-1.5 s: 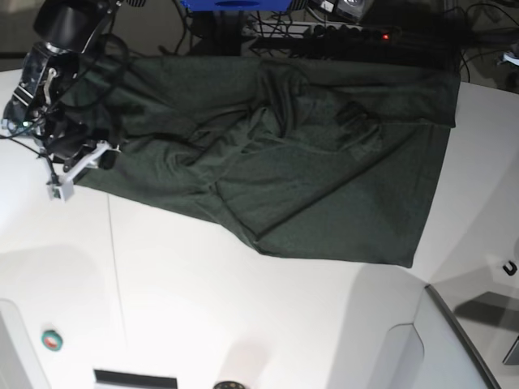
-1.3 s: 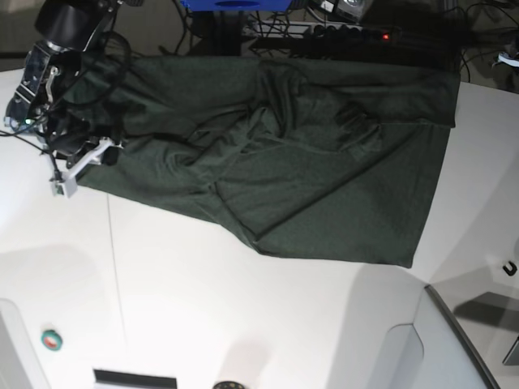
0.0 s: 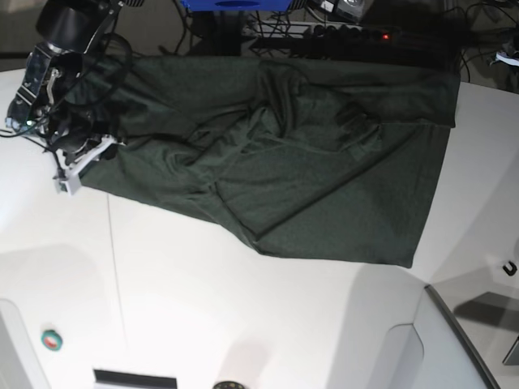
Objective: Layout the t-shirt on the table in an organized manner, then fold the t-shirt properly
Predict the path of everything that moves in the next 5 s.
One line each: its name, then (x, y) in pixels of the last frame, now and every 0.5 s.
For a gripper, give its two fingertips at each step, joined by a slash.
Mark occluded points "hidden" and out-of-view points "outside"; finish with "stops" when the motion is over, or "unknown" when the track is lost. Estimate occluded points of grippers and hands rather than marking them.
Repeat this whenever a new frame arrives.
dark green t-shirt: (274, 149) (273, 149) (273, 150) (270, 151) (266, 152) (266, 152) (266, 152) (266, 152) (266, 152) (265, 152) (261, 148)
robot's left gripper: (517, 86)/(517, 86) (514, 82)/(514, 82) (514, 81)/(514, 81) (514, 85)/(514, 85) (493, 99)/(493, 99) (491, 100)/(491, 100) (491, 99)/(491, 99) (456, 144)/(456, 144) (438, 219)/(415, 226) (447, 195)/(425, 202) (441, 182)/(440, 182)
robot's right gripper: (116, 160)/(111, 160) (122, 157)/(121, 157) (112, 183)/(112, 183) (101, 242)/(100, 242) (101, 256)/(101, 256) (97, 260)/(93, 258) (120, 228)/(102, 221) (105, 212)/(84, 213) (97, 181)/(75, 184) stops

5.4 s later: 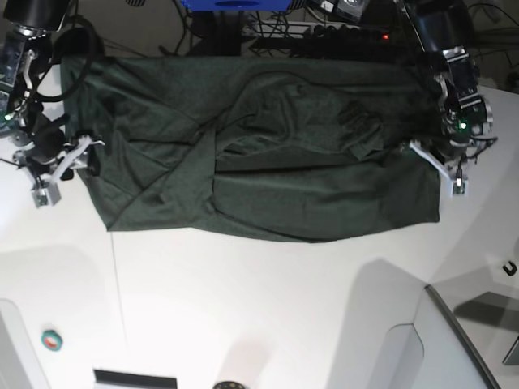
dark green t-shirt: (258, 146) (258, 145) (258, 145) (257, 145) (256, 145) (255, 145) (254, 148) (252, 157) (246, 173) (243, 162) (240, 151)
robot's left gripper: (436, 167)/(435, 167) (484, 159)/(450, 163) (458, 210)/(432, 220) (445, 207)/(430, 212) (430, 220)/(428, 220) (420, 222)/(418, 222) (420, 222)/(419, 222) (424, 239)/(423, 239) (427, 272)/(426, 272) (429, 249)/(428, 249) (435, 212)/(434, 212)
robot's right gripper: (102, 179)/(80, 182) (105, 179)/(83, 181) (104, 180)/(82, 183) (103, 189)/(80, 192) (106, 234)/(86, 239) (128, 235)/(109, 239) (131, 232)/(121, 234) (114, 243)/(113, 243) (97, 267)/(96, 268) (98, 259)/(97, 259) (86, 248)/(85, 248)

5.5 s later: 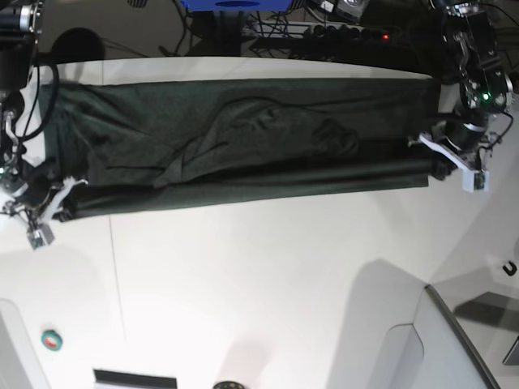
dark green t-shirt: (237, 140) (234, 139) (234, 138) (235, 138) (235, 138) (235, 138) (235, 138) (235, 138) (244, 139) (256, 141) (246, 140)
robot's left gripper: (440, 172)/(438, 172) (431, 148)/(430, 148) (425, 144)/(424, 144) (418, 138)/(417, 138) (420, 135)/(419, 135) (485, 148)/(448, 154) (445, 134)/(418, 139) (442, 133)/(417, 141) (412, 140)/(407, 141) (447, 172)/(444, 172) (419, 185)/(416, 185)
robot's right gripper: (77, 221)/(76, 221) (83, 189)/(82, 189) (82, 182)/(81, 183) (82, 179)/(81, 179) (87, 177)/(76, 180) (69, 183)/(49, 187) (84, 168)/(64, 172) (84, 160)/(64, 164) (84, 160)/(64, 164) (93, 159)/(73, 163) (90, 162)/(70, 166)

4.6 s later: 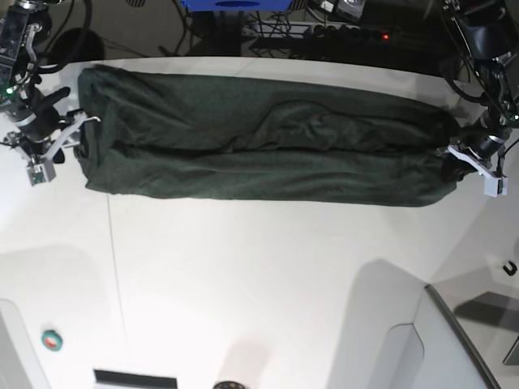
dark green t-shirt: (258, 141) (243, 140) (221, 138) (216, 137) (212, 137) (208, 136) (206, 135) stops
robot's left gripper: (447, 178)/(445, 178) (393, 178)/(390, 178) (280, 172)/(277, 171) (249, 164)/(246, 163) (231, 166)/(228, 165) (224, 159)/(221, 158) (201, 142)/(171, 124) (234, 167)/(201, 149) (466, 125)/(466, 125) (483, 99)/(483, 99) (482, 99)/(482, 99)
robot's right gripper: (91, 161)/(71, 165) (90, 162)/(70, 166) (90, 162)/(70, 166) (89, 162)/(69, 166) (89, 162)/(69, 166) (89, 162)/(69, 166) (89, 162)/(69, 166) (97, 160)/(77, 166) (210, 159)/(191, 175) (241, 156)/(222, 171) (224, 161)/(221, 163)

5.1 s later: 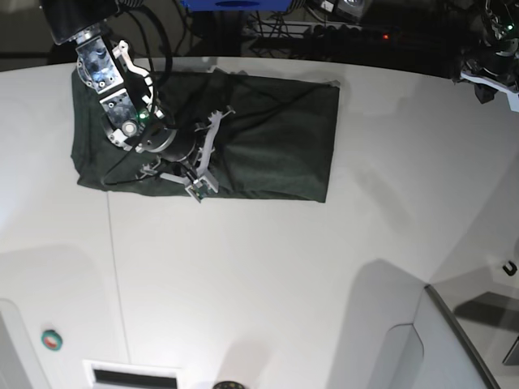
robot's right gripper: (223, 163)/(221, 164) (201, 182)/(199, 183) (178, 169)/(158, 178) (229, 89)/(210, 99) (229, 83)/(211, 92) (219, 91)/(219, 91) (232, 90)/(208, 102) (224, 94)/(220, 96) (227, 91)/(216, 96) (231, 91)/(213, 99) (229, 100)/(218, 105)

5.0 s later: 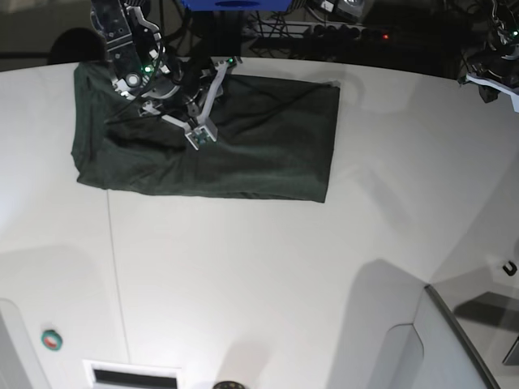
dark green t-shirt: (204, 135) (204, 135) (204, 135) (204, 135) (204, 135) (206, 135) (210, 135) (206, 134) (214, 134) (228, 134) (237, 134)
robot's left gripper: (486, 98)/(486, 98) (486, 98)/(486, 98) (487, 99)/(486, 99) (472, 109)/(472, 109) (400, 146)/(400, 146) (370, 157)/(370, 157) (339, 159)/(339, 159) (315, 160)/(315, 160) (309, 164)/(308, 164) (289, 160)/(289, 160) (289, 159)/(289, 159)
robot's right gripper: (229, 100)/(218, 105) (212, 109)/(211, 110) (208, 107)/(192, 113) (79, 144)/(50, 144) (82, 144)/(59, 137) (125, 129)/(98, 127) (146, 131)/(122, 131) (138, 127)/(136, 127) (143, 152)/(141, 152) (214, 144)/(212, 145) (249, 147)/(247, 148)

